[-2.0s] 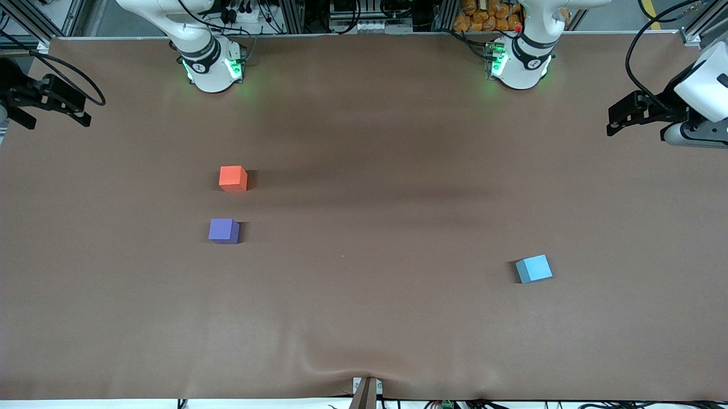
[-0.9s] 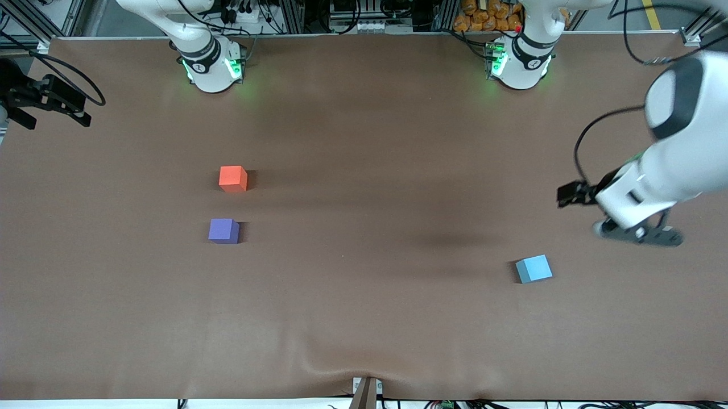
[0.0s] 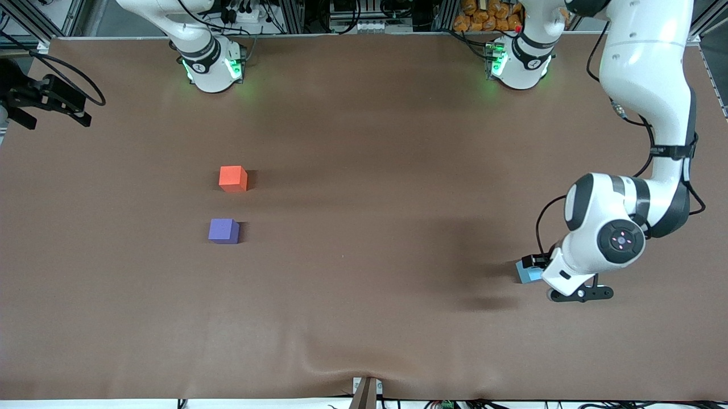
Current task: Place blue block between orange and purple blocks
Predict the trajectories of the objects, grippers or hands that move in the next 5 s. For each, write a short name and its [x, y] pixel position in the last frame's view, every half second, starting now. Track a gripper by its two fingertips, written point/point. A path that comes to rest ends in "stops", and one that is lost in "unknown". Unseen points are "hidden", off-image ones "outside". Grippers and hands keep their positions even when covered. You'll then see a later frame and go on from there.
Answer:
light blue block: [533, 269] [533, 269] [533, 269] hidden hidden hidden hidden [350, 162] stops
robot's left gripper: [530, 264]/[566, 262] [521, 272]/[553, 268] [518, 270]/[546, 267] [495, 268]/[517, 268] [374, 201]/[395, 203] [336, 158]/[355, 158] [343, 176]/[375, 171] [448, 198]/[484, 186] [526, 222]/[564, 212] [574, 205]/[614, 202] [540, 185]/[577, 185]
robot's right gripper: [37, 125]/[88, 122] [37, 125]/[88, 122] [37, 125]/[88, 122] [37, 125]/[88, 122] [37, 125]/[88, 122] [37, 125]/[88, 122] [44, 130]/[94, 127] [108, 152]/[150, 143] [192, 153]/[230, 148] [303, 147]/[336, 148] [335, 153]/[363, 157]

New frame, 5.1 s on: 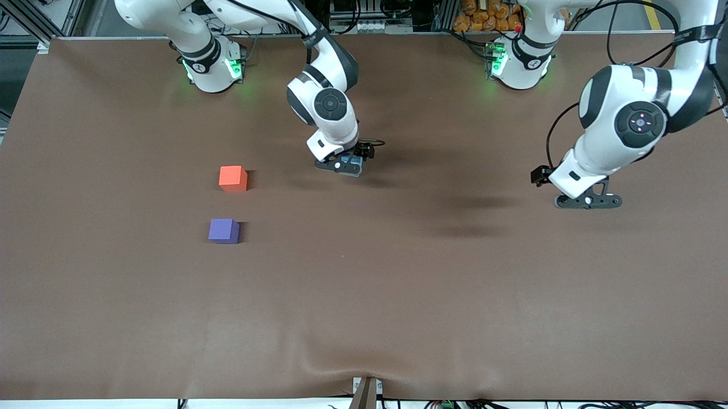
light blue block: [350, 162] [348, 163] [293, 161] [223, 187] [222, 201] [222, 205] stops
robot's left gripper: [539, 184]/[575, 184] [542, 188]/[579, 187] [581, 157]/[626, 157] [601, 137]/[651, 137] [608, 134]/[658, 137] [618, 131]/[670, 134] [619, 135]/[669, 137] stops
robot's right gripper: [336, 154]/[364, 158] [343, 162]/[362, 165] [288, 146]/[310, 152] [208, 182]/[231, 184] [212, 197]/[232, 198] [210, 202]/[229, 202] [215, 205]/[233, 205] [218, 206]/[236, 207] [207, 201]/[237, 202] [128, 211]/[165, 214] [48, 154]/[95, 159]

